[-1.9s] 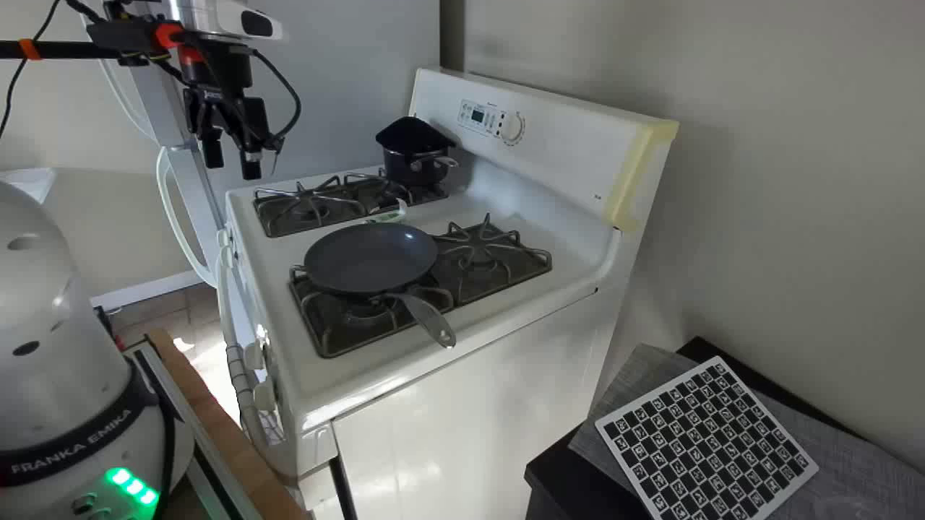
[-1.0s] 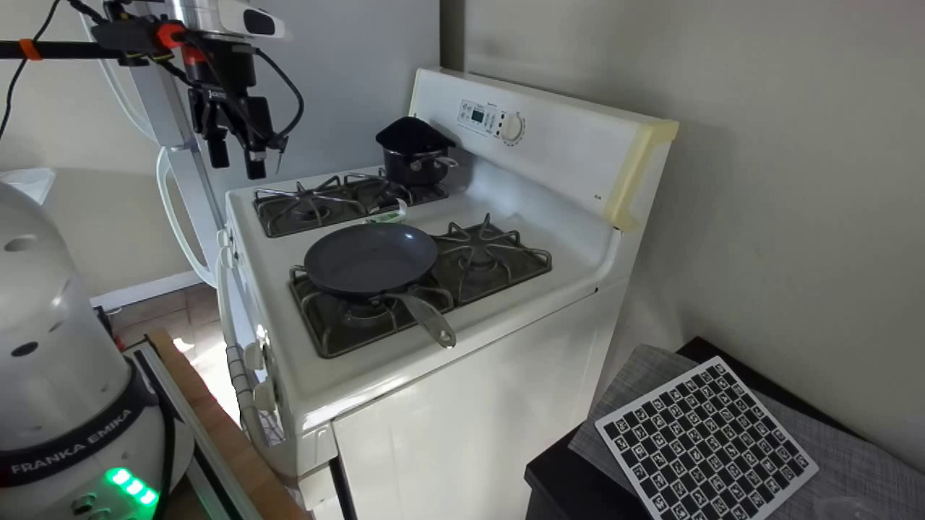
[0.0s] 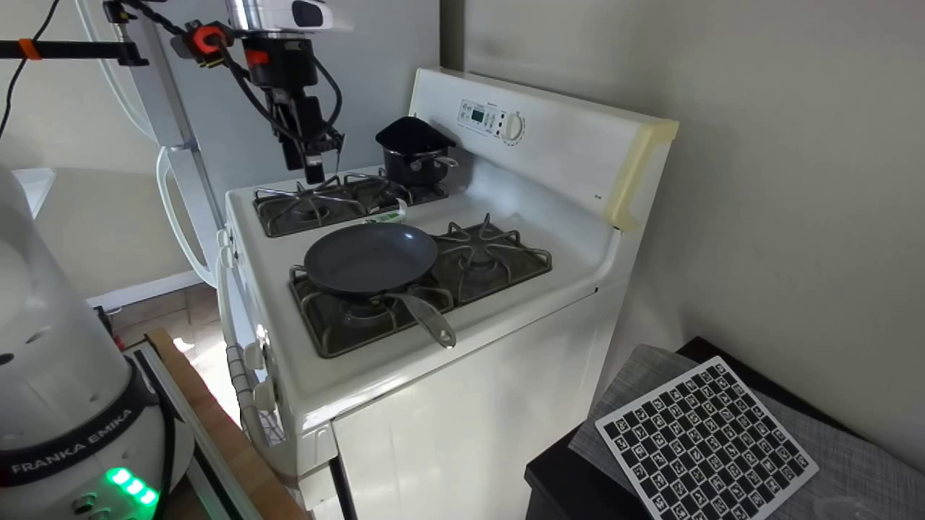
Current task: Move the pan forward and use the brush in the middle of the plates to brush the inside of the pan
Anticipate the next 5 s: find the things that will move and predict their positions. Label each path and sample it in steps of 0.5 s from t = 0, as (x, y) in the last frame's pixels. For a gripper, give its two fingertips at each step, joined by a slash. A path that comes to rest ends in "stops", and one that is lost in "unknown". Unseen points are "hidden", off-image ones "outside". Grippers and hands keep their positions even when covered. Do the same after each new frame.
gray frying pan: (376, 266) (376, 266) (376, 266) (376, 266) (376, 266) (376, 265) (379, 263) (394, 264) (422, 266) (442, 264) (450, 260)
gripper: (319, 183)/(299, 172) (330, 197)/(314, 184) (376, 220)/(362, 203) (406, 235)/(393, 214) (422, 235)/(410, 214) (420, 244)/(414, 228) (419, 245)/(415, 232) (418, 241)/(417, 235) (421, 237)/(421, 235) (430, 231)/(430, 231) (435, 229)/(435, 229)

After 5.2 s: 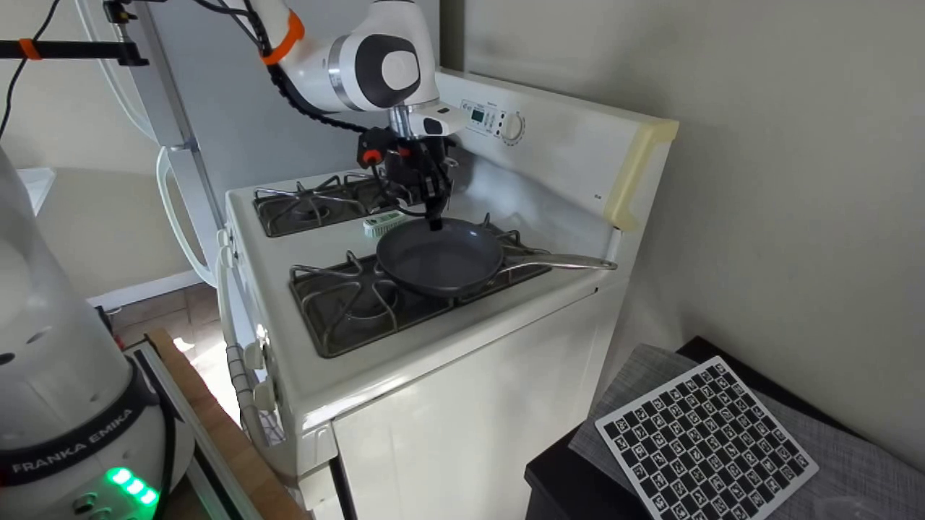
gray frying pan: (454, 257) (462, 252) (465, 247) (472, 243) (476, 240) stops
gripper: (437, 228)/(437, 228) (444, 225)/(444, 225) (448, 222)/(448, 222) (454, 219)/(454, 219) (459, 217)/(459, 217) (460, 220)/(457, 215) (453, 210)/(444, 196) (431, 192)/(423, 178) (430, 192)/(422, 178) (403, 187)/(396, 172) (389, 202)/(381, 189)

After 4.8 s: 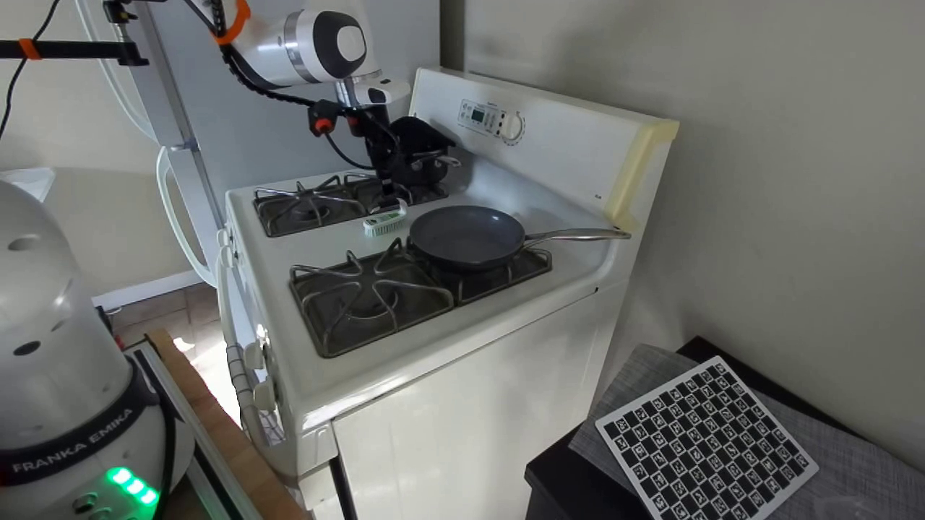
white and green scrub brush: (386, 220) (386, 220) (386, 220) (386, 219) (384, 218) (379, 207) (389, 198) (407, 189) (424, 191) (441, 204) (448, 222)
gripper: (391, 194)/(383, 179) (391, 208)/(382, 196) (400, 208)/(387, 197) (401, 209)/(388, 199) (397, 211)/(393, 207) (390, 203)/(387, 201) (394, 179)/(392, 178) (426, 176)/(424, 174) (437, 181)/(435, 180) (459, 191)/(457, 189) (460, 214)/(459, 212)

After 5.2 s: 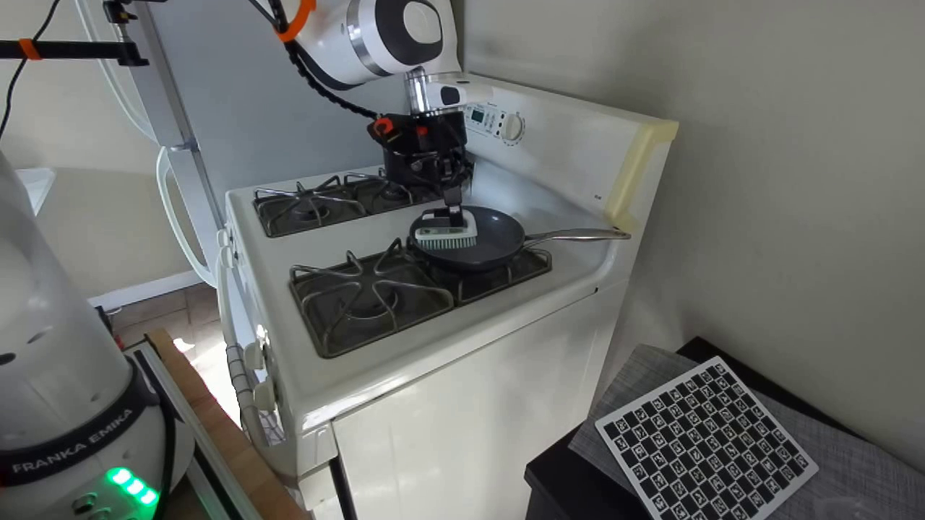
white and green scrub brush: (447, 231) (452, 245) (465, 247) (479, 243) (473, 240) (462, 236) (451, 233) (463, 234) (475, 235) (481, 233) (467, 226)
gripper: (459, 225)/(458, 223) (464, 240)/(464, 238) (476, 245)/(476, 242) (492, 241)/(492, 238) (494, 230)/(493, 227) (478, 221)/(477, 218) (463, 227)/(463, 225) (473, 237)/(472, 235) (494, 236)/(494, 235) (496, 228)/(495, 226) (478, 220)/(478, 217)

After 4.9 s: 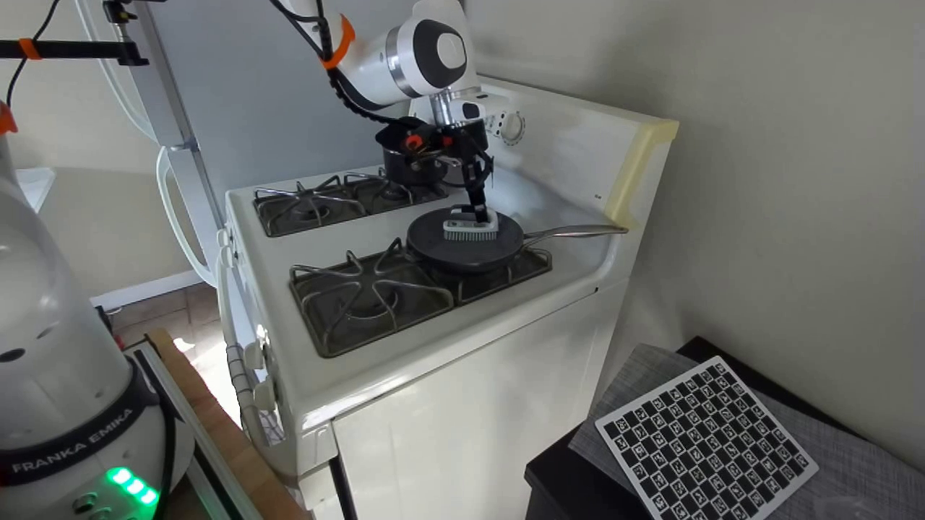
white and green scrub brush: (471, 225) (456, 229) (464, 241) (484, 241) (484, 233) (474, 221) (456, 211) (436, 201) (416, 192) (410, 204) (403, 217)
gripper: (483, 221)/(483, 219) (468, 224)/(468, 222) (478, 237)/(477, 236) (500, 237)/(500, 235) (499, 229)/(499, 226) (486, 218)/(486, 216) (478, 180)/(478, 178) (442, 161)/(441, 160) (428, 185)/(426, 184) (421, 202)/(419, 201) (417, 208)/(414, 206)

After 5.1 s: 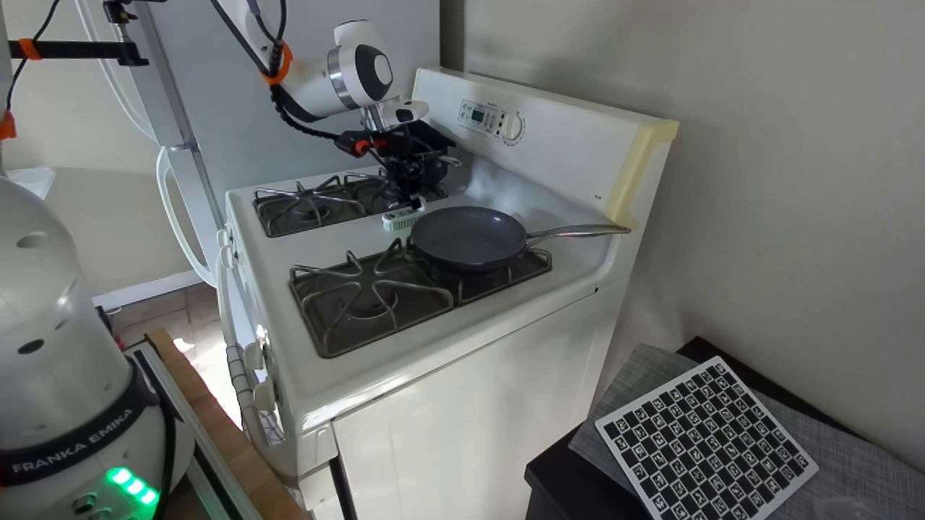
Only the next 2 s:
gripper: (417, 208)/(413, 205) (412, 186)/(397, 180) (407, 151)/(391, 147) (401, 124)/(387, 121) (400, 120)/(385, 118)

